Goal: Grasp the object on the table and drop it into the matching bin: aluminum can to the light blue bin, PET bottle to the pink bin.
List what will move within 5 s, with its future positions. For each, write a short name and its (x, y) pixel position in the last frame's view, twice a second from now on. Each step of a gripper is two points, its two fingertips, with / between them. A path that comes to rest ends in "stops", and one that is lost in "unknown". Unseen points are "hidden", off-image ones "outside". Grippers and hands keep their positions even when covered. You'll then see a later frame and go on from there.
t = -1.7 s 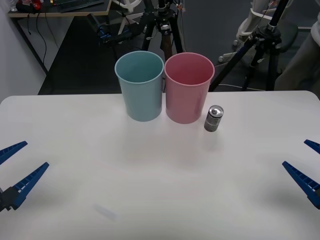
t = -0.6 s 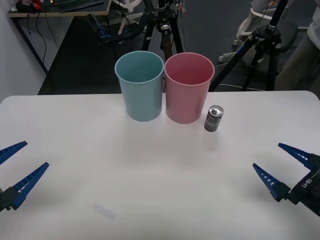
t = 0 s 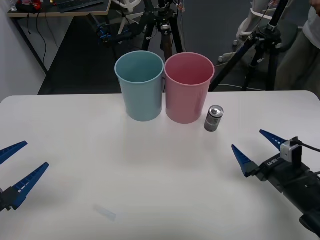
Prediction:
robot's right gripper: (235, 145)/(261, 132) (217, 138)/(240, 125) (211, 138)/(232, 124) (211, 132)/(232, 119) (210, 128)/(232, 116) (205, 127)/(226, 115) (202, 122)/(224, 111) (201, 120)/(223, 109) (199, 119)/(221, 109) (198, 117)/(220, 107) (201, 116)/(218, 108)

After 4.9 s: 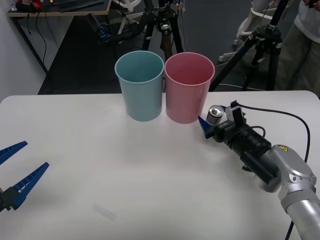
silver aluminum can: (214, 119) (214, 119) (214, 119) (221, 120) (232, 121) (241, 120) (244, 109) (234, 81) (191, 59) (165, 46) (146, 38)
robot's right gripper: (200, 116)/(219, 107) (208, 112)/(211, 111) (208, 112)/(210, 111) (213, 110)/(215, 109) (227, 110)/(228, 110) (236, 112)/(238, 111) (242, 97)/(244, 96) (230, 65)/(232, 63) (184, 43)/(186, 42) (151, 31)/(153, 31) (138, 23)/(140, 22)

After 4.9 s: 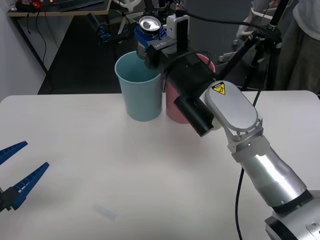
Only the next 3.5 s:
silver aluminum can: (147, 38) (143, 39) (139, 40) hidden hidden hidden hidden hidden
robot's right gripper: (141, 24)/(143, 23) (136, 27)/(138, 26) (132, 30)/(139, 28) (119, 33)/(149, 23) (118, 32)/(150, 21) (138, 43)/(170, 32) (182, 74)/(210, 59) (234, 110)/(259, 92)

